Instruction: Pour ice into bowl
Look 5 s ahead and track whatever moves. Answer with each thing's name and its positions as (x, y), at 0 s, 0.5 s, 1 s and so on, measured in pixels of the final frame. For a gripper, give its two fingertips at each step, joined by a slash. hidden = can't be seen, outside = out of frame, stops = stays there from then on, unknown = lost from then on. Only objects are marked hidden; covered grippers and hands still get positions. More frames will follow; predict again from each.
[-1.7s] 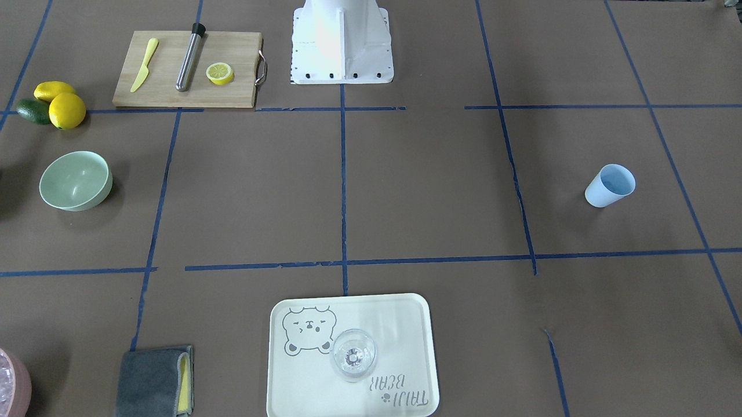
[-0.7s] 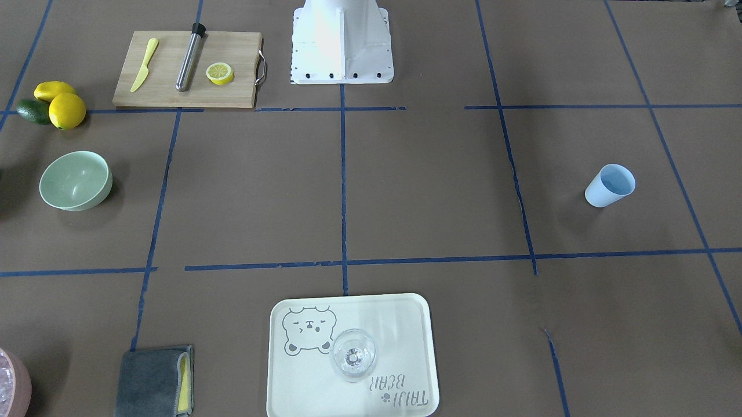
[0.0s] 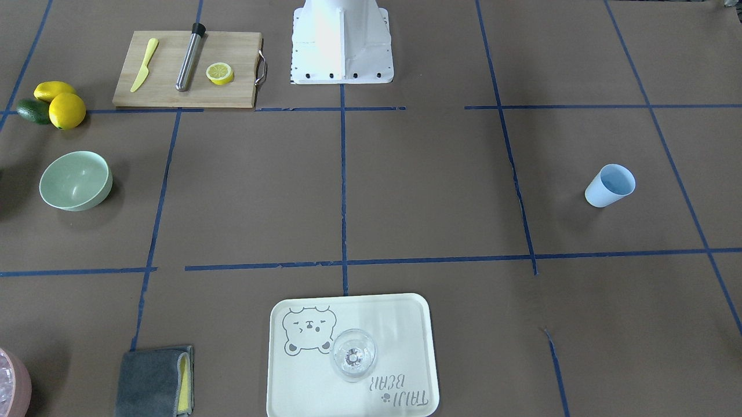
light green bowl: (75, 181) (75, 181) (75, 181) (75, 181) (79, 179) (87, 173) (95, 168) (137, 165) (231, 170) (290, 175) (334, 179)
robot's right gripper: outside outside (20, 166)/outside (67, 173)/(25, 182) (68, 179)/(34, 186) (58, 185)/(46, 188) (65, 180)/(63, 180) (109, 175)/(107, 175) (202, 182)/(200, 183) (300, 173)/(298, 173) (333, 181)/(331, 181)

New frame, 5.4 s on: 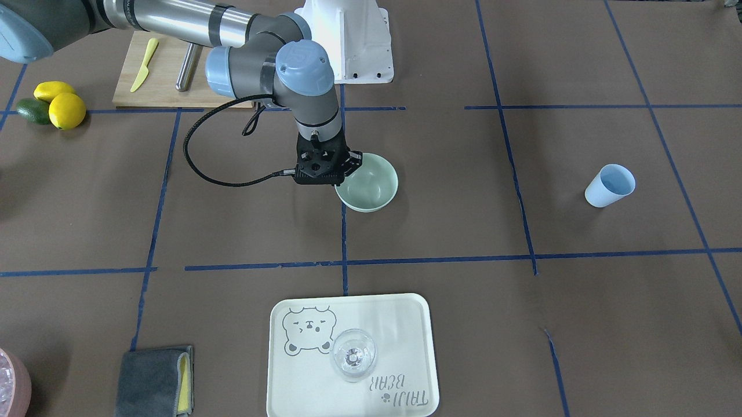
robot's left gripper: outside outside outside outside outside outside outside (739, 169)/(687, 152) (692, 168)/(645, 160) (662, 161)/(621, 158) (652, 161)/(612, 160)
robot's right gripper: (338, 185)/(336, 185) (345, 186)/(343, 186) (350, 189)/(331, 190) (289, 219)/(242, 223) (149, 228)/(96, 241) outside outside outside outside stops

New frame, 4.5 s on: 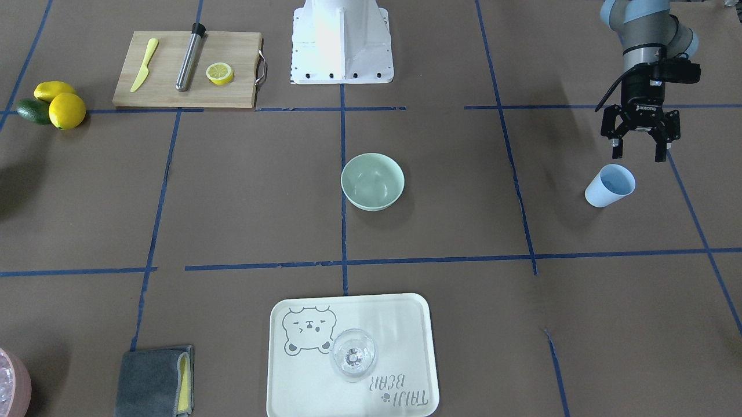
light blue cup: (610, 185) (610, 185) (610, 185) (610, 185) (611, 186) (614, 187) (617, 189) (620, 190) (617, 191) (607, 191) (564, 186)
clear ice cubes: hidden hidden hidden hidden hidden hidden hidden hidden hidden (602, 194) (561, 189)
robot's left gripper: (660, 161)/(620, 158) (650, 161)/(610, 160) (631, 170)/(592, 169) (626, 176)/(588, 176) (622, 182)/(584, 182) (635, 188)/(596, 190) (632, 194)/(594, 196) (633, 203)/(594, 205) (625, 208)/(590, 209) (619, 210)/(591, 211) (601, 206)/(570, 205)

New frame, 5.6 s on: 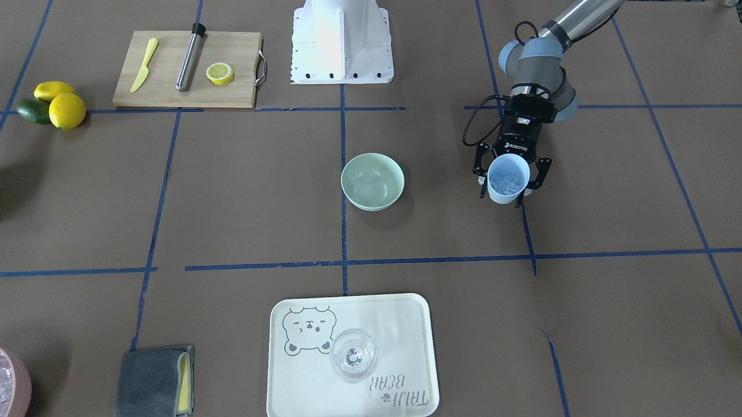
light blue cup: (508, 178) (468, 177) (428, 176) (417, 177) (415, 177) (412, 176) (407, 170) (404, 163) (405, 160) (446, 163) (502, 168)
clear ice cubes: (507, 183) hidden hidden hidden hidden hidden (381, 184) (371, 189) stops
robot's left gripper: (519, 206)/(487, 198) (478, 209)/(446, 204) (445, 202)/(421, 200) (427, 198)/(416, 199) (425, 196)/(423, 201) (425, 195)/(431, 202) (408, 179)/(418, 188) (408, 176)/(419, 185) (412, 171)/(419, 182) (436, 198)/(430, 204) (508, 209)/(484, 205)

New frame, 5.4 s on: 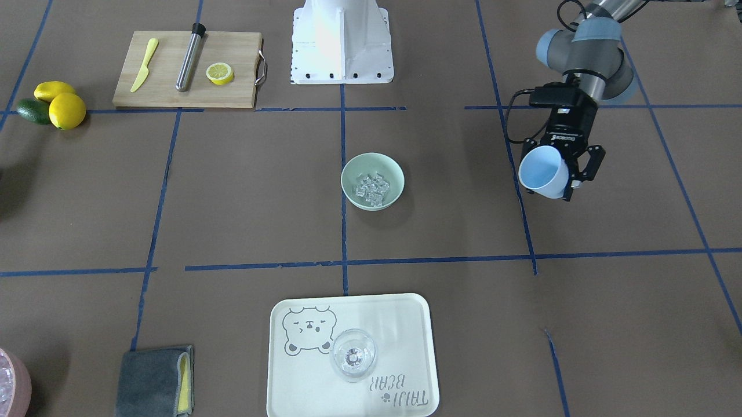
light blue cup: (544, 173) (578, 174) (613, 175) (647, 176) (624, 174) (613, 173) (613, 173) stops
robot's left gripper: (572, 196)/(539, 191) (628, 182)/(595, 175) (664, 189)/(637, 186) (652, 197)/(626, 196) (622, 194)/(596, 193) (616, 193)/(590, 191) (615, 193)/(590, 191) (620, 189)/(585, 188) (629, 186)/(593, 185) (635, 179)/(598, 177) (648, 170)/(607, 166)

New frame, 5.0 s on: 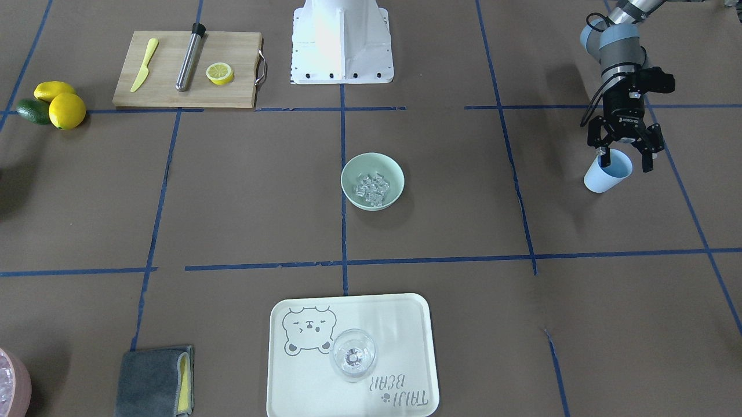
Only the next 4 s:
robot's left gripper: (647, 170)/(607, 165) (669, 184)/(623, 178) (726, 200)/(669, 193) outside outside outside outside outside outside
robot's right gripper: outside outside outside outside outside outside outside (143, 153)/(94, 167) (274, 143)/(228, 151)

